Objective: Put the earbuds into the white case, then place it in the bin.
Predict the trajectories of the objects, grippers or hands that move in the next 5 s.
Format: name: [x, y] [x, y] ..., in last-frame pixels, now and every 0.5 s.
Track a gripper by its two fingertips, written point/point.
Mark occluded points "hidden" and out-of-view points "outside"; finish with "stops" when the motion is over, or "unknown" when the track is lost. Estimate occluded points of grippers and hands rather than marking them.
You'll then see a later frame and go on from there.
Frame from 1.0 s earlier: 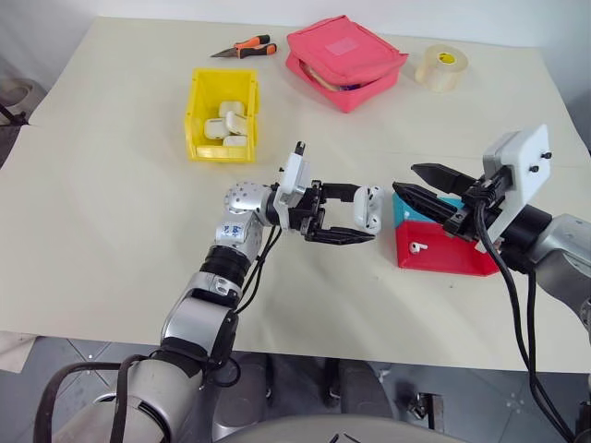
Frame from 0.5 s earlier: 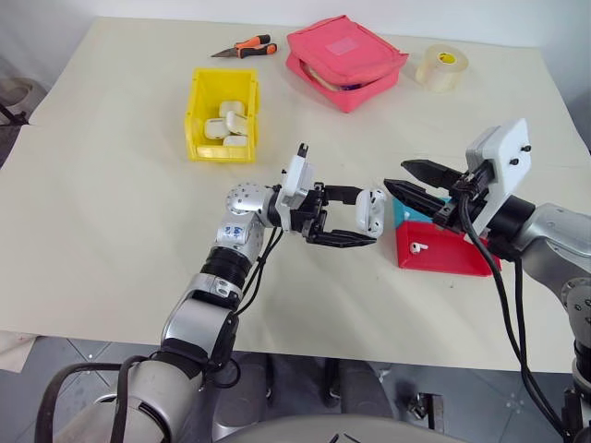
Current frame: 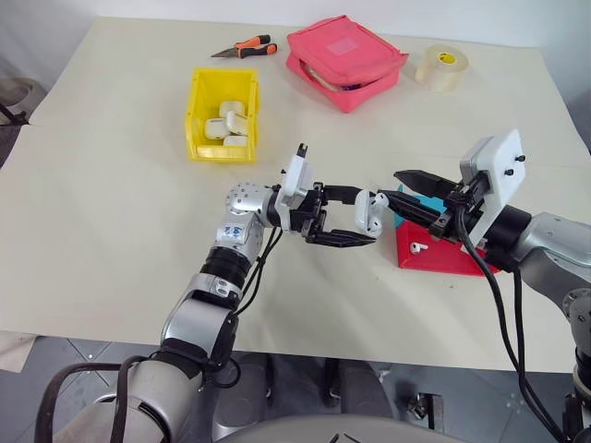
white earbud case: [368, 213] [368, 214] [370, 217] [370, 223] [368, 224] [364, 217] [364, 203] [364, 209] [346, 173] [276, 110] [224, 100]
white earbud: [380, 201] [375, 207] [377, 208] [378, 213] hidden hidden hidden hidden hidden hidden hidden
left gripper: [374, 195]/[376, 241] [374, 195]/[376, 241] [377, 198]/[378, 243] [381, 206]/[376, 248] [377, 206]/[371, 246] [371, 200]/[365, 238] [370, 186]/[364, 225] [371, 192]/[364, 230] [349, 155]/[351, 193] [267, 98]/[288, 122] [207, 91]/[241, 100]
right gripper: [378, 191]/[393, 174] [371, 194]/[388, 177] [375, 190]/[393, 173] [381, 178]/[398, 161] [344, 201]/[347, 194] [371, 209]/[375, 204] [397, 192]/[400, 187] [368, 205]/[371, 201] [402, 205]/[409, 197] [421, 223]/[437, 198] [417, 220]/[441, 174]

